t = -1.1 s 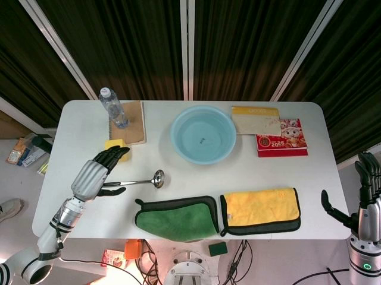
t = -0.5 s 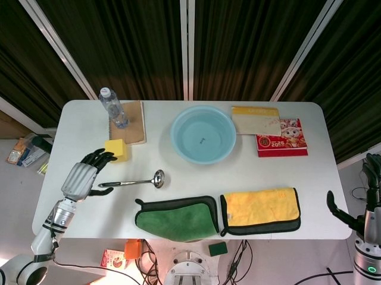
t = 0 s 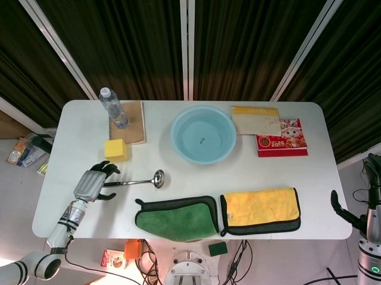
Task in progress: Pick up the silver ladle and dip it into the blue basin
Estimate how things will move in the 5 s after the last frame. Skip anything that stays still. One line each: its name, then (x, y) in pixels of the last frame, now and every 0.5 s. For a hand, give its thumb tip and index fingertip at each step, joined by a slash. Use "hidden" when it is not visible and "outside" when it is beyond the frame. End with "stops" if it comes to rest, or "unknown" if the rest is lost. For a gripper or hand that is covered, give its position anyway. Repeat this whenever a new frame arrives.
silver ladle: (133, 181) (133, 181) (133, 181) (133, 183) (133, 186) (133, 187) (134, 185) (136, 183) (136, 179) (137, 175) (144, 165)
left robot hand: (115, 194)/(120, 173) (122, 192)/(125, 175) (123, 188)/(126, 177) (124, 185)/(126, 180) (124, 185)/(125, 181) (124, 186)/(125, 182) (124, 183)/(126, 180) (125, 181)/(126, 178) (125, 181)/(127, 176) (125, 179)/(127, 175) (132, 167)/(133, 163)

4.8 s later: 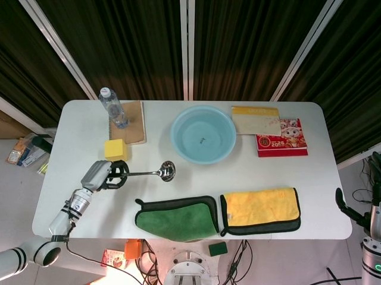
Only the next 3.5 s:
silver ladle: (138, 173) (153, 153) (169, 139) (175, 131) (176, 133) (177, 134) (178, 133) (185, 128)
left robot hand: (126, 177)/(127, 173) (141, 154)/(142, 150) (158, 139)/(160, 134) (165, 131)/(166, 126) (168, 133)/(169, 128) (168, 134)/(169, 129) (168, 133)/(169, 128) (174, 127)/(175, 122)
right robot hand: (339, 188)/(370, 160) (343, 187)/(375, 159) (350, 187)/(380, 160) (356, 186)/(380, 160) (360, 186)/(380, 161) (361, 185)/(380, 162) (360, 186)/(380, 162) (358, 186)/(380, 162)

